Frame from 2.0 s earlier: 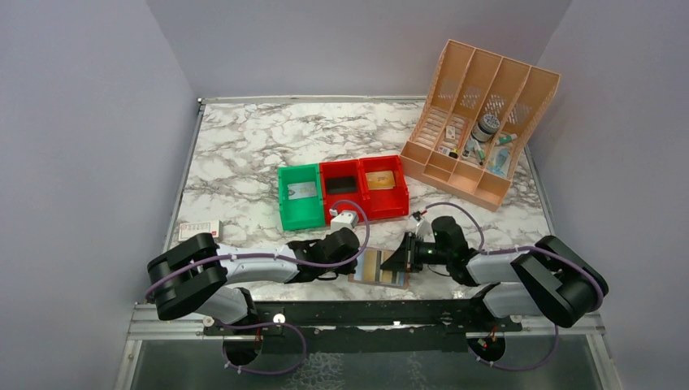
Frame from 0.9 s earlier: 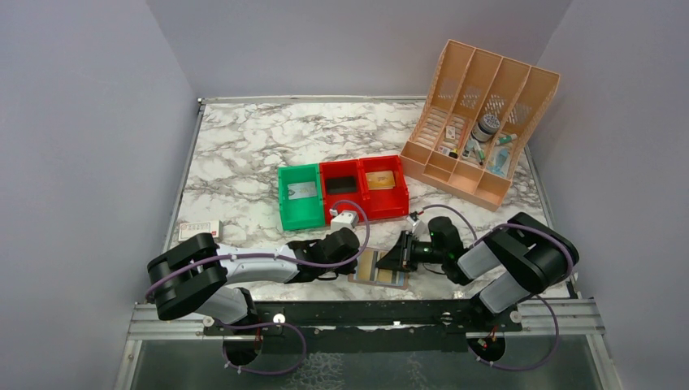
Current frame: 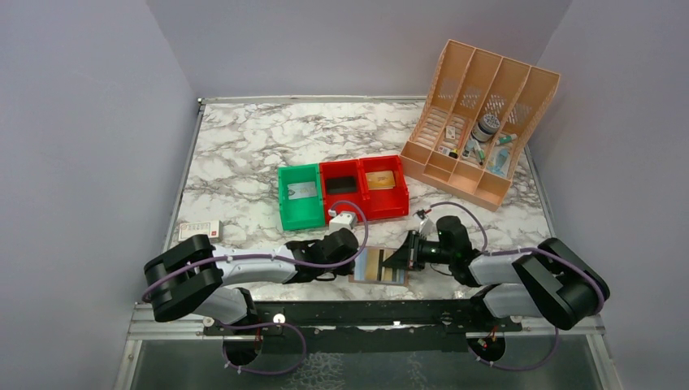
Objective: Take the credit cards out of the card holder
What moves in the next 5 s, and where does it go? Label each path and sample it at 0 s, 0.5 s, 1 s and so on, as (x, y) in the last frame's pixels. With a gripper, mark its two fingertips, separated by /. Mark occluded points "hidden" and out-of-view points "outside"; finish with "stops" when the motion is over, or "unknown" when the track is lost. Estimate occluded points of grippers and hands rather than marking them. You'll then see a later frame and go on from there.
gold card with black stripe: (376, 265) (377, 265) (375, 265) (376, 264) (376, 264) (378, 263) (381, 261) (384, 260) (381, 260) (386, 248) (395, 225)
robot's left gripper: (354, 263)/(354, 263) (354, 261)/(360, 263) (363, 267)/(364, 267) (362, 264)/(362, 264) (362, 264)/(362, 264) (362, 264)/(362, 264) (359, 264)/(359, 264) (354, 263)/(355, 263) (360, 258)/(366, 260) (365, 261)/(371, 263) (357, 251)/(370, 256)
robot's right gripper: (384, 263)/(384, 263) (385, 263)/(385, 263) (382, 262)/(383, 262) (382, 261)/(384, 262) (380, 261)/(380, 262) (382, 261)/(384, 262) (384, 261)/(385, 261) (390, 258)/(391, 258) (384, 260)/(385, 260) (391, 245)/(392, 245) (400, 226)/(401, 226)

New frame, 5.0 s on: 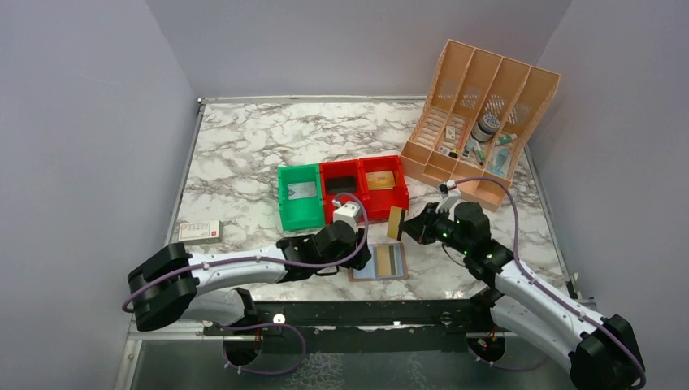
gold card with black stripe: (396, 223) (398, 196) (393, 185) (385, 181) (381, 181) hidden hidden hidden hidden hidden hidden
robot's left gripper: (356, 249)/(370, 254) (321, 231)/(351, 238) (290, 218)/(322, 220) (273, 215)/(307, 216) (269, 215)/(302, 216) (265, 215)/(299, 215) stops
robot's right gripper: (401, 224)/(402, 224) (405, 198)/(407, 198) (397, 181)/(398, 180) (391, 180)/(392, 179) (388, 175)/(389, 174) (382, 173)/(383, 172) (378, 176)/(379, 172) stops

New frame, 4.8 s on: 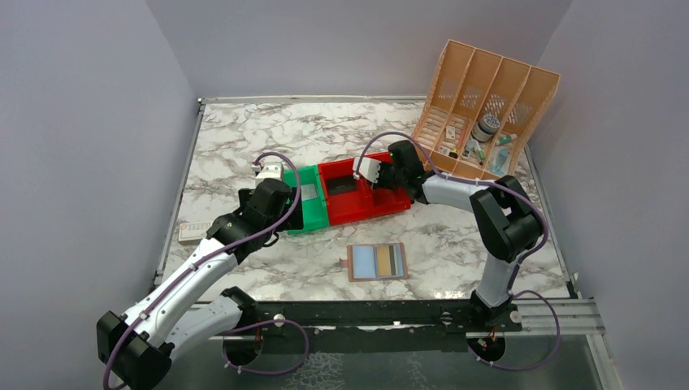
robot's right gripper: (379, 178)/(380, 173) (378, 177)/(380, 171) (371, 176)/(374, 174) (376, 187)/(378, 186) (380, 187)/(382, 187) (374, 180)/(377, 180) (371, 185)/(374, 184) (371, 182)/(374, 181) (372, 179)/(374, 178) (370, 177)/(373, 176) (369, 174)/(375, 172)

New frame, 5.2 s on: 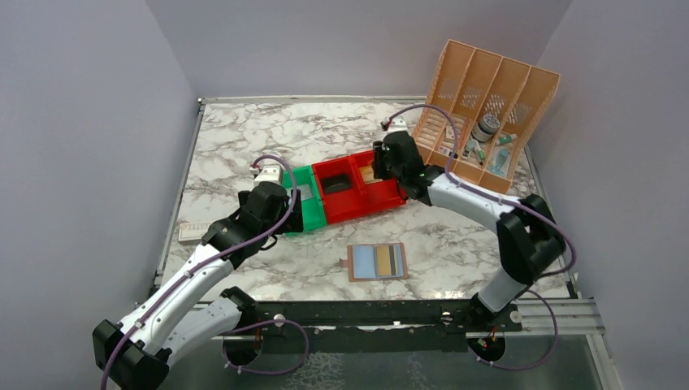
robot's left gripper: (265, 215)/(298, 215) (260, 212)/(294, 210) (306, 205)/(332, 201) (329, 221)/(354, 222) (321, 212)/(342, 215) (332, 236)/(350, 241) (360, 252)/(376, 257) (367, 260)/(382, 263) (371, 256)/(385, 258) (372, 258)/(382, 259) (375, 261)/(379, 262)
robot's right gripper: (374, 164)/(383, 163) (400, 181)/(431, 187) (396, 206)/(425, 203) (389, 217)/(416, 212) (391, 216)/(416, 212) (387, 237)/(403, 238) (393, 250)/(405, 250) (390, 253)/(397, 252) stops

